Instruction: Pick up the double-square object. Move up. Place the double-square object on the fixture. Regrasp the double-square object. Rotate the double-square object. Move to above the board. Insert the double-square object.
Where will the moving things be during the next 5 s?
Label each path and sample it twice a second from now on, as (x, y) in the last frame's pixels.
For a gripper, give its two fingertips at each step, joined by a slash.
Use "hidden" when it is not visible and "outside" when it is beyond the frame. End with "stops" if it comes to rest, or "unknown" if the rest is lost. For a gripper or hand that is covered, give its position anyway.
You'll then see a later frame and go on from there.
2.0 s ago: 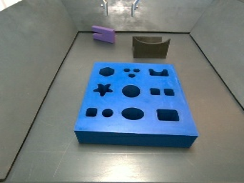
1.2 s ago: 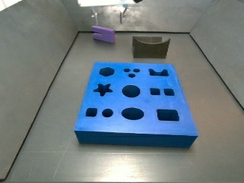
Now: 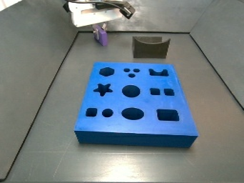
purple double-square block: (101, 35) (101, 35) (102, 34) (102, 29) (103, 22) (102, 12) (101, 4) (107, 1) (114, 1) (123, 1) (133, 3)
gripper: (106, 37)/(98, 39) (105, 37)/(97, 39) (107, 36)/(99, 39) (107, 32)/(99, 34) (107, 24)/(99, 26) (107, 14)/(99, 16) (106, 2)/(97, 4) outside outside outside outside

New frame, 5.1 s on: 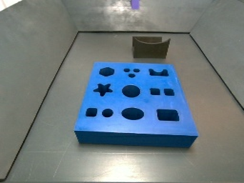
purple double-square block: (135, 3) (144, 4) (150, 6) (153, 10) (152, 23) (152, 32) stops
gripper: (142, 1)/(130, 1) (151, 4)/(139, 5) (160, 5)/(148, 5) (160, 11)/(148, 11) (158, 33)/(147, 33) (157, 40)/(147, 40) (165, 39)/(142, 38) (168, 23)/(144, 23) (171, 9)/(145, 8) (176, 2)/outside (175, 2)/outside

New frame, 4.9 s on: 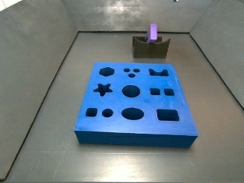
purple double-square block: (152, 34) (152, 34) (152, 34) (152, 34) (152, 34) (152, 34) (152, 34) (152, 34) (151, 34) (144, 27) (132, 13)
gripper: (175, 2)/outside (173, 2)/outside outside outside outside (168, 1)/outside (163, 20)/(139, 20) (161, 33)/(139, 34) (156, 41)/(143, 41) (148, 30)/(138, 30) (137, 12)/(126, 12)

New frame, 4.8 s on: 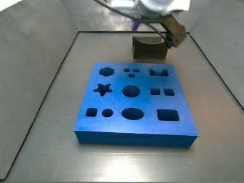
purple double-square block: (138, 19) (124, 3) hidden hidden (101, 1) (100, 1) (99, 2) stops
gripper: (142, 20)/(131, 20) outside outside outside outside outside outside outside outside outside outside

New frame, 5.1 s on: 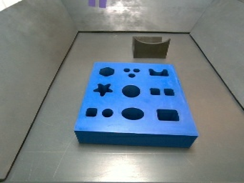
purple double-square block: (97, 3) (98, 10) (99, 17) (100, 24) (101, 37) (97, 41) stops
gripper: outside outside (98, 14)/(99, 10) (100, 29)/(100, 24) (101, 41)/(101, 36) (101, 43)/(102, 33) (99, 28)/(101, 18) (101, 23)/(98, 14) (106, 22)/(93, 15) (109, 21)/(90, 16) (111, 20)/(88, 18)

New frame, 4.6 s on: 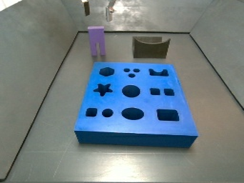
purple double-square block: (97, 41) (97, 41) (97, 41) (97, 41) (98, 38) (100, 29) (101, 11) (101, 3) (104, 2) (106, 0) hidden
gripper: (109, 21)/(90, 16) (111, 19)/(87, 18) (111, 19)/(87, 19) (111, 31)/(88, 31) (107, 41)/(94, 41) (106, 29)/(96, 29) (107, 10)/(97, 10) outside outside outside outside

